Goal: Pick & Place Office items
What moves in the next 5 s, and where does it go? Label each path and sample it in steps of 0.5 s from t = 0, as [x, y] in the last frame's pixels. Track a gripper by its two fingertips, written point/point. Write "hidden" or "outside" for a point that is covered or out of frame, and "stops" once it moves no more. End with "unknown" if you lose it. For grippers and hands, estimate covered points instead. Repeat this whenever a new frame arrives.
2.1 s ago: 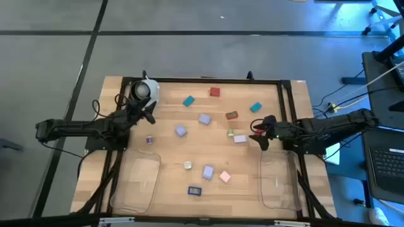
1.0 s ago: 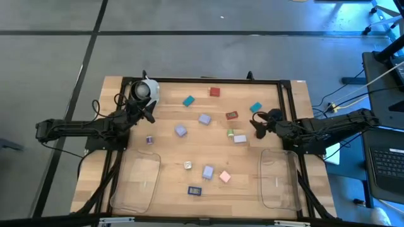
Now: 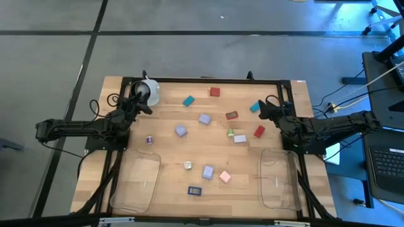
red eraser with label: [232, 115] [232, 115] [232, 115] [232, 115] [232, 115] [232, 115] [232, 115] [232, 112] [224, 105] [213, 96] [208, 82]
robot's left gripper: [142, 92]/[148, 93] [149, 91]/[152, 94] [150, 78]/[156, 83] [165, 67]/[171, 72] [162, 66]/[169, 68] [163, 66]/[170, 69] [166, 70]/[173, 73] [166, 70]/[173, 73] [166, 71]/[173, 74] [167, 72]/[174, 75] [171, 78]/[178, 82]
robot's right gripper: [259, 100]/[267, 101] [259, 95]/[265, 95] [267, 79]/[278, 77] [252, 83]/[264, 80] [236, 108]/[242, 99] [235, 117]/[235, 106] [234, 120]/[234, 110] [232, 117]/[234, 112] [228, 112]/[232, 108] [212, 98]/[216, 96] [206, 84]/[209, 81]

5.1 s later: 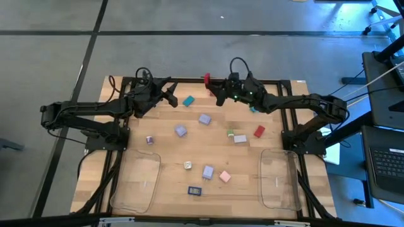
red eraser with label: [207, 80] [205, 84] [211, 98] [231, 124] [254, 156] hidden hidden hidden hidden [270, 172] [270, 172]
robot's left gripper: [171, 78]/[178, 82] [171, 77]/[177, 81] [171, 78]/[177, 83] [171, 79]/[177, 83] [176, 84]/[181, 86] [185, 96]/[189, 98] [187, 100]/[191, 101] [189, 98]/[193, 100] [188, 97]/[193, 99] [186, 84]/[191, 87] [180, 74]/[186, 78]
robot's right gripper: [206, 84]/[208, 81] [204, 89]/[206, 85] [209, 100]/[209, 97] [232, 132]/[232, 129] [261, 163]/[264, 159] [270, 167]/[276, 163] [271, 169]/[276, 164] [270, 171]/[276, 165] [274, 178]/[280, 169] [266, 158]/[271, 149] [250, 128]/[256, 120]

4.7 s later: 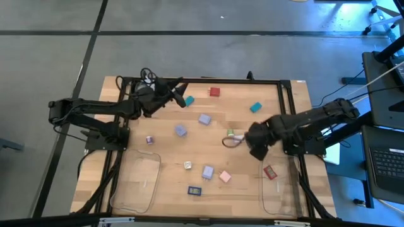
robot's left gripper: [183, 77]/[188, 81] [180, 74]/[186, 78] [175, 69]/[182, 74] [170, 63]/[177, 66] [170, 62]/[176, 66] [170, 64]/[177, 68] [170, 66]/[177, 69] [170, 66]/[177, 70] [170, 67]/[177, 71] [170, 67]/[177, 71] [171, 71]/[177, 73]
robot's right gripper: [260, 146]/[266, 138] [249, 114]/[257, 110] [249, 108]/[257, 111] [254, 106]/[260, 112] [253, 99]/[259, 105] [251, 100]/[259, 106] [253, 102]/[262, 108] [251, 102]/[259, 108] [252, 106]/[259, 108] [251, 107]/[256, 108] [239, 99]/[244, 100]

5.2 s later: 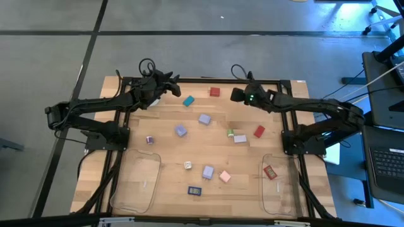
teal eraser: hidden [229, 83] [229, 108] [230, 133] [248, 171] [276, 185] hidden hidden hidden hidden hidden
robot's left gripper: [173, 73]/[179, 75] [184, 82]/[188, 85] [189, 92]/[192, 94] [190, 100]/[193, 101] [188, 105]/[192, 107] [188, 108]/[192, 110] [188, 107]/[191, 109] [188, 109]/[192, 111] [188, 109]/[192, 112] [188, 110]/[193, 116] [182, 120]/[185, 130]
robot's right gripper: [234, 93]/[239, 94] [226, 81]/[228, 80] [222, 93]/[222, 90] [230, 137]/[225, 133] [248, 176]/[245, 172] [274, 187]/[275, 182] [277, 183]/[280, 178] [276, 184]/[280, 177] [275, 193]/[280, 183] [275, 196]/[278, 185] [267, 185]/[270, 175]

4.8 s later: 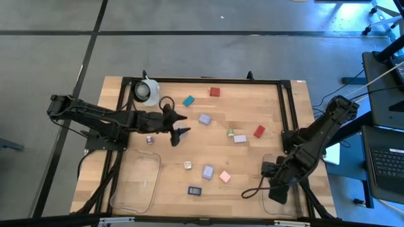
lavender cube: [181, 131] hidden hidden hidden hidden [193, 113] [192, 108] [180, 128] [158, 161] [141, 169] hidden
robot's left gripper: [187, 119]/[190, 129] [176, 123]/[181, 133] [177, 125]/[185, 135] [177, 124]/[183, 133] [182, 125]/[188, 132] [194, 109]/[200, 117] [194, 99]/[198, 109] [195, 124]/[195, 132] [154, 168]/[157, 172] [135, 169]/[143, 174] [135, 169]/[144, 175]
robot's right gripper: [272, 192]/[275, 181] [260, 174]/[264, 165] [256, 166]/[258, 155] [254, 163]/[257, 152] [255, 160]/[258, 150] [250, 138]/[254, 129] [232, 108]/[239, 102] [231, 103]/[239, 97] [231, 104]/[238, 97] [228, 106]/[235, 99] [225, 105]/[232, 98]

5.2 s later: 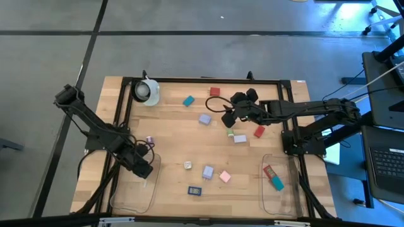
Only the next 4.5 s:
robot's left gripper: [135, 169]/[144, 175] [137, 171]/[145, 177] [144, 176]/[151, 181] [178, 137]/[176, 146] [173, 102]/[180, 109] [174, 115]/[182, 119] [150, 130]/[161, 132] [141, 137]/[152, 137] [142, 140]/[153, 139] [144, 139]/[151, 139]

